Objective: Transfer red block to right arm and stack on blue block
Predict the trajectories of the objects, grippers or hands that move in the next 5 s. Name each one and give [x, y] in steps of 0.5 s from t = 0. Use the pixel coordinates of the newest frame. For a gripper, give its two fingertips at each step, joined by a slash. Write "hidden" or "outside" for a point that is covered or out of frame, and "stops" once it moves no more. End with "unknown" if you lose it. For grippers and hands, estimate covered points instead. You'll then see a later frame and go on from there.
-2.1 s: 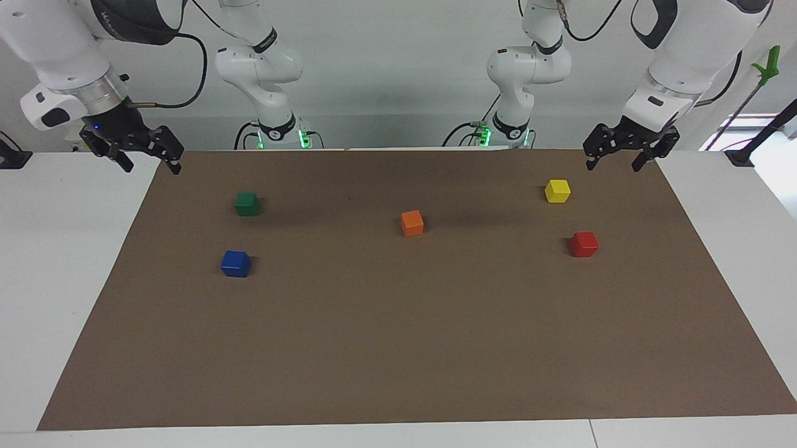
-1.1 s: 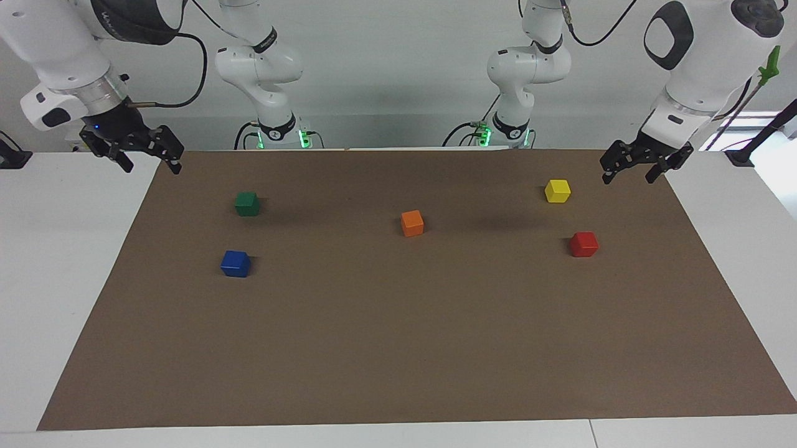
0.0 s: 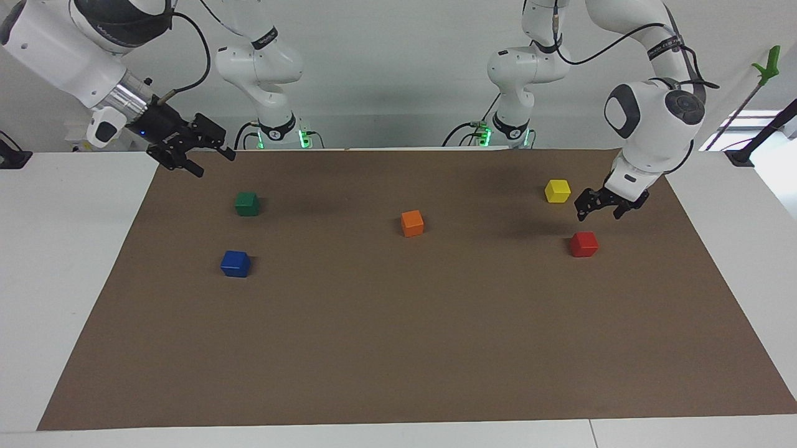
red block: [584, 244] [584, 244] [584, 244] [584, 244] [587, 245] [600, 241] [570, 213] [540, 179] [510, 158] [505, 141] [500, 135]
robot's left gripper: [583, 219]/[616, 216] [577, 225]/[610, 223] [575, 231]/[607, 230] [574, 240]/[606, 239] [577, 244]/[595, 243] [593, 240]/[610, 235] [564, 216]/[574, 205] [541, 184]/[543, 168] [511, 167]/[510, 148] [505, 148]/[502, 128] [502, 144]/[499, 124]
robot's right gripper: [203, 173]/[232, 158] [235, 176]/[250, 150] [266, 180]/[270, 150] [308, 173]/[301, 142] [350, 167]/[337, 139] [378, 164]/[363, 140] [395, 160]/[376, 135] [410, 162]/[391, 136] [437, 171]/[420, 143] [461, 170]/[444, 141] [482, 158]/[463, 126]

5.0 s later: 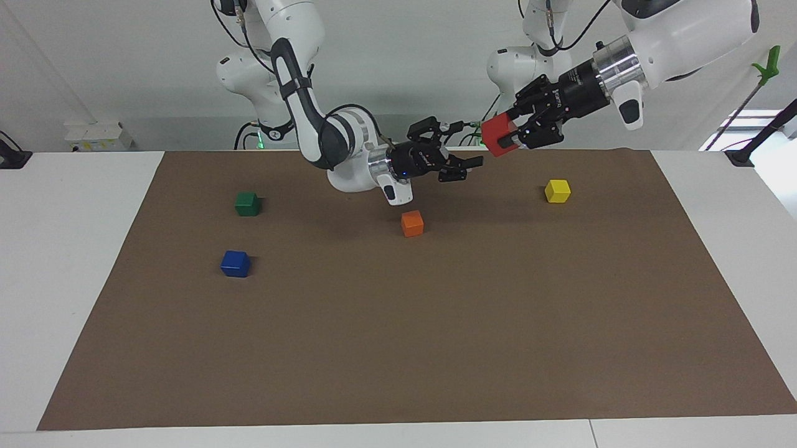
red block: [499, 134] [494, 132] [495, 132] [496, 132] [495, 136] [477, 147] [442, 164] [402, 167] [357, 174] [311, 182] [262, 194]
robot's left gripper: [502, 143]/[499, 124] [496, 141]/[494, 121] [495, 141]/[493, 121] [498, 140]/[496, 120] [505, 145]/[499, 111] [504, 145]/[499, 111] [509, 146]/[502, 113] [547, 168]/[549, 141] [586, 174]/[609, 155] [600, 167]/[638, 161] [595, 165]/[634, 160]
robot's right gripper: [482, 158]/[464, 126] [495, 153]/[477, 120] [501, 144]/[488, 122] [504, 142]/[493, 122] [505, 144]/[494, 123] [489, 160]/[478, 140] [451, 176]/[440, 156] [411, 179]/[405, 158] [356, 189]/[358, 168] [309, 194]/[321, 176] [249, 205]/[271, 193]

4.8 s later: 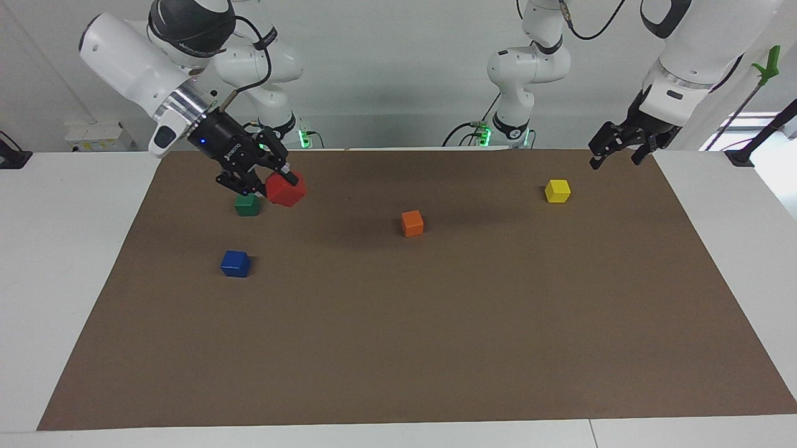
red block: [285, 188] [237, 201] [205, 213] [209, 244] [223, 255] [217, 256] [223, 256] [228, 255] stops
robot's right gripper: [278, 199]/[296, 184] [224, 210]/[249, 201] [191, 220]/[218, 216] [196, 251]/[221, 250] [211, 260]/[234, 260] [208, 261]/[230, 263] [217, 261]/[238, 262] [218, 260]/[239, 262] [217, 260]/[238, 262] [212, 258]/[241, 261] [207, 256]/[242, 260]

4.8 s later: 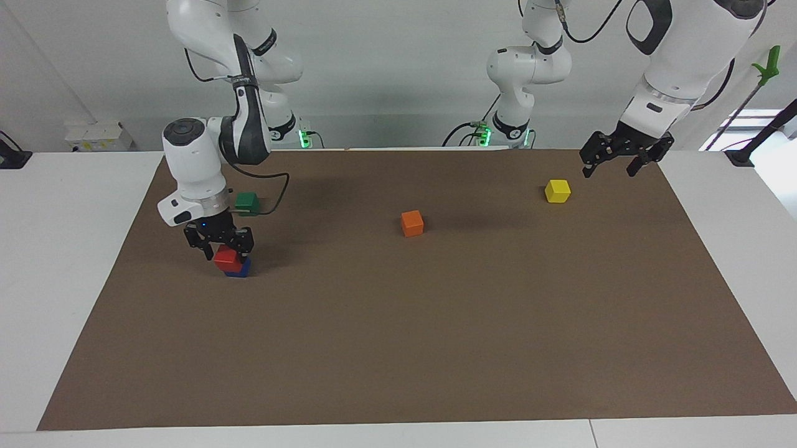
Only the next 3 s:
robot's right gripper: [211, 258]/[241, 261] [192, 240]/[231, 245] [173, 188]/[217, 189] [159, 153]/[205, 154] [154, 157]/[199, 158] [146, 169]/[194, 170] [147, 169]/[194, 170]

